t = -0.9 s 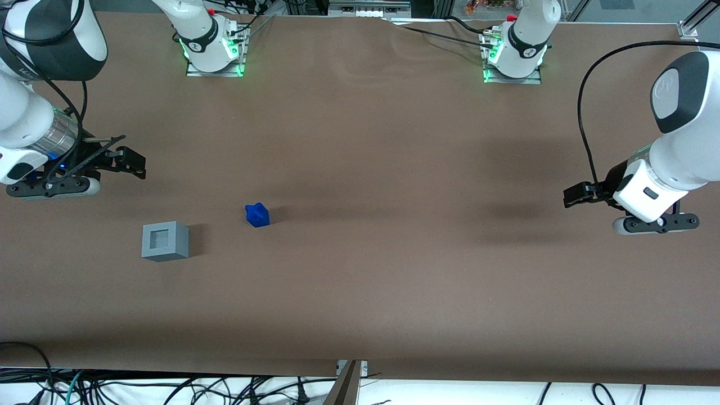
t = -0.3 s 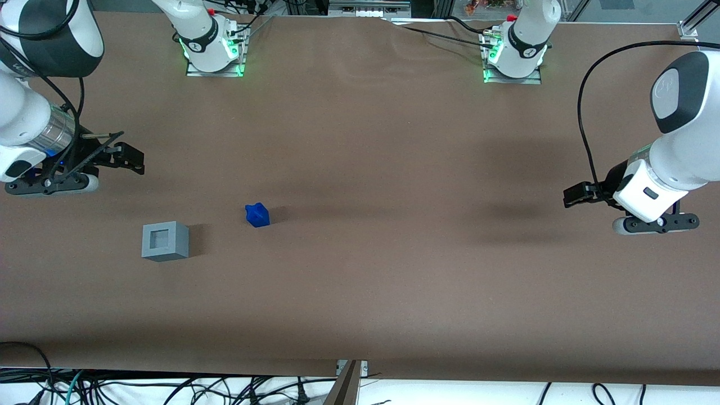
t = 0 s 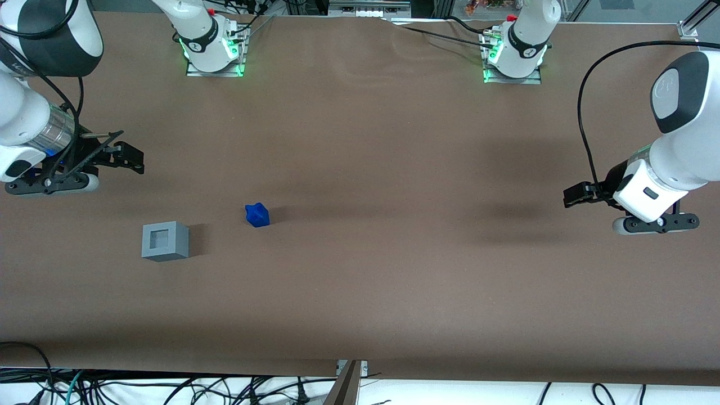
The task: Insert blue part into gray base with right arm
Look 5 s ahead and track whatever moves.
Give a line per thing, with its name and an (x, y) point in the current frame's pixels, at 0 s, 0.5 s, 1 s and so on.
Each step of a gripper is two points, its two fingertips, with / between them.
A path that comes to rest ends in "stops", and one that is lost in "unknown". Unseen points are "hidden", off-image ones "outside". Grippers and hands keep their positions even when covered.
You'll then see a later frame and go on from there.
gripper: (99, 174)/(140, 170) (99, 173)/(141, 169) (99, 173)/(141, 169) (99, 173)/(141, 168) (99, 173)/(141, 168) (99, 173)/(140, 168) (101, 173)/(142, 168) (153, 194)/(191, 190) (232, 225)/(263, 219) (243, 222)/(272, 216) (251, 219)/(268, 215)

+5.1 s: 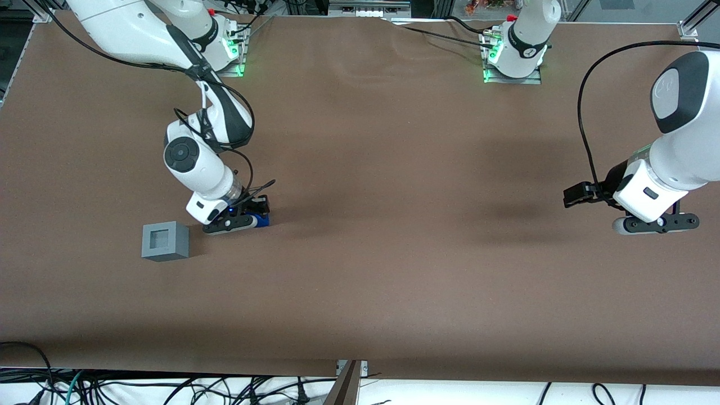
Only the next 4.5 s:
blue part: (258, 215) (220, 221) (182, 226) (144, 232) (150, 233) stops
gripper: (248, 219)/(264, 216) (173, 228)/(192, 225) (123, 229)/(142, 227) (133, 235)/(151, 234) (139, 237)/(157, 235) (142, 238)/(160, 236) (143, 241)/(161, 238) (138, 243)/(166, 239) (126, 238)/(160, 233) (85, 181)/(126, 173)

